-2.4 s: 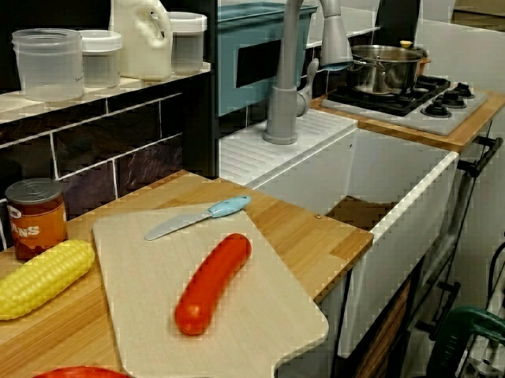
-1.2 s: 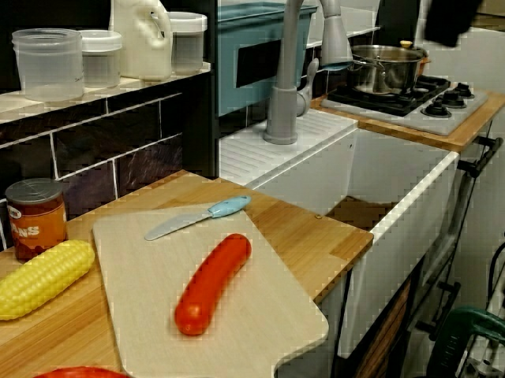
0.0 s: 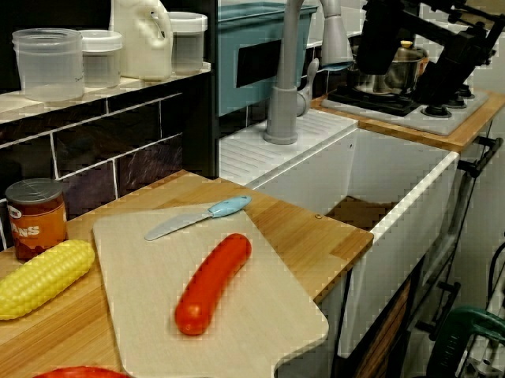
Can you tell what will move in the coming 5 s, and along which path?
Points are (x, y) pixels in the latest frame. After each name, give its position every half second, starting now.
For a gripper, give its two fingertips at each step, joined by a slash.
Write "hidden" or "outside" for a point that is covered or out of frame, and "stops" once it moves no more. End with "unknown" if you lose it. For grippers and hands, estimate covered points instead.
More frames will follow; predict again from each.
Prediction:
black robot gripper: (371, 72)/(425, 103) (331, 103)/(390, 133) (292, 134)/(354, 164) (254, 154)/(318, 182) (259, 136)/(317, 165) (273, 112)/(325, 141) (279, 100)/(325, 128) (274, 107)/(315, 133) (268, 113)/(304, 137) (261, 120)/(296, 141) (253, 125)/(288, 145)

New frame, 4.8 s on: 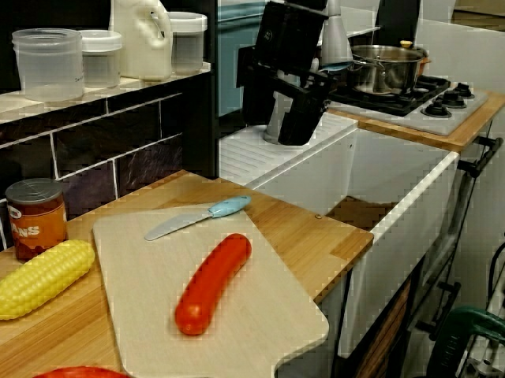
black robot gripper: (256, 124)/(291, 144) (248, 128)/(283, 147) (239, 132)/(275, 150) (224, 149)/(256, 166) (203, 176)/(231, 191) (210, 192)/(241, 208) (211, 201)/(244, 219) (205, 202)/(238, 219) (198, 203)/(233, 219) (201, 206)/(227, 217) (204, 208)/(221, 215)

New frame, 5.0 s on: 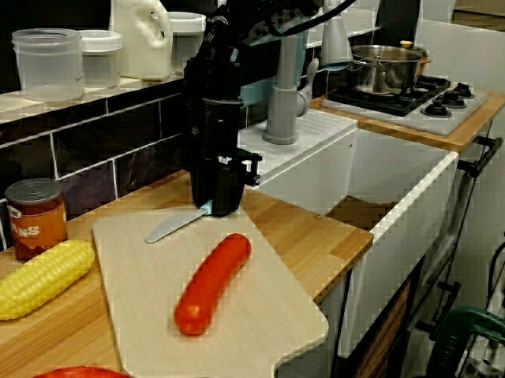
toy knife with blue handle: (193, 216) (193, 218) (192, 220) (193, 222) (193, 219) (191, 206) (196, 204) (203, 205) (210, 206) (216, 211) (221, 218)
black robot gripper: (204, 208)/(221, 215) (203, 209)/(220, 216) (202, 211)/(220, 218) (202, 212)/(220, 219) (203, 207)/(221, 213) (203, 193)/(222, 200) (210, 192)/(228, 198) (218, 193)/(236, 200) (226, 194)/(245, 202) (232, 198)/(251, 207) (237, 205)/(257, 214)

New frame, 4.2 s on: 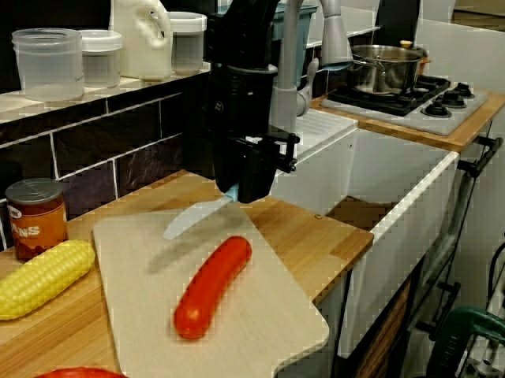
toy knife with blue handle: (213, 206) (218, 214) (224, 221) (230, 227) (236, 233) (241, 238) (241, 238) (242, 243) (243, 250) (245, 255) (245, 256)
black robot gripper: (229, 195)/(248, 202) (234, 201)/(253, 210) (239, 208)/(259, 217) (245, 214)/(265, 224) (252, 219)/(272, 230) (257, 224)/(278, 236) (257, 224)/(277, 237) (257, 229)/(278, 242) (259, 237)/(279, 249) (260, 244)/(279, 256) (258, 247)/(278, 260)

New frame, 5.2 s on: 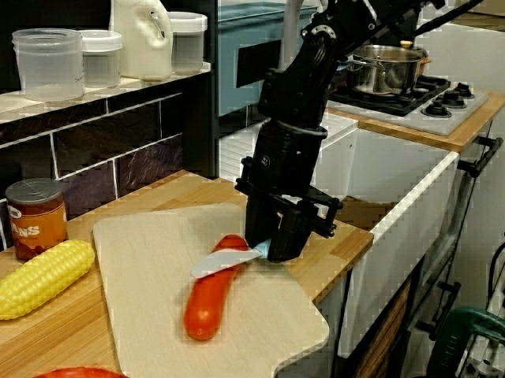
toy knife with blue handle: (245, 256) (244, 257) (244, 258) (241, 263) (237, 268) (236, 270) (236, 270) (236, 269) (235, 270) (235, 271) (233, 267)
red toy sausage: (214, 287) (217, 285) (220, 283) (209, 292) (198, 300) (193, 305) (191, 307) stops
black robot gripper: (257, 249)/(277, 261) (256, 252)/(275, 265) (254, 255)/(274, 269) (247, 253)/(274, 271) (240, 250)/(275, 274) (239, 250)/(278, 275) (243, 251)/(281, 276) (246, 253)/(283, 276) (247, 255)/(278, 274) (249, 257)/(273, 271) (250, 252)/(269, 263)

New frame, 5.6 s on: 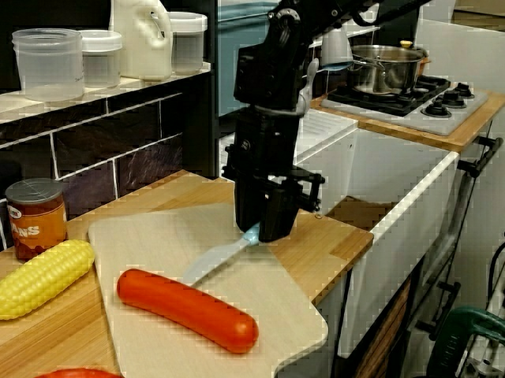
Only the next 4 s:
toy knife with blue handle: (229, 251) (224, 239) (220, 226) (216, 217) (217, 223) (217, 227) (215, 229) (213, 244) (204, 257)
black robot gripper: (249, 232)/(267, 241) (245, 222)/(264, 229) (241, 212)/(260, 216) (237, 206)/(256, 208) (237, 213)/(256, 216) (236, 219)/(256, 222) (235, 223)/(254, 226) (233, 236)/(253, 238) (226, 248)/(246, 250)

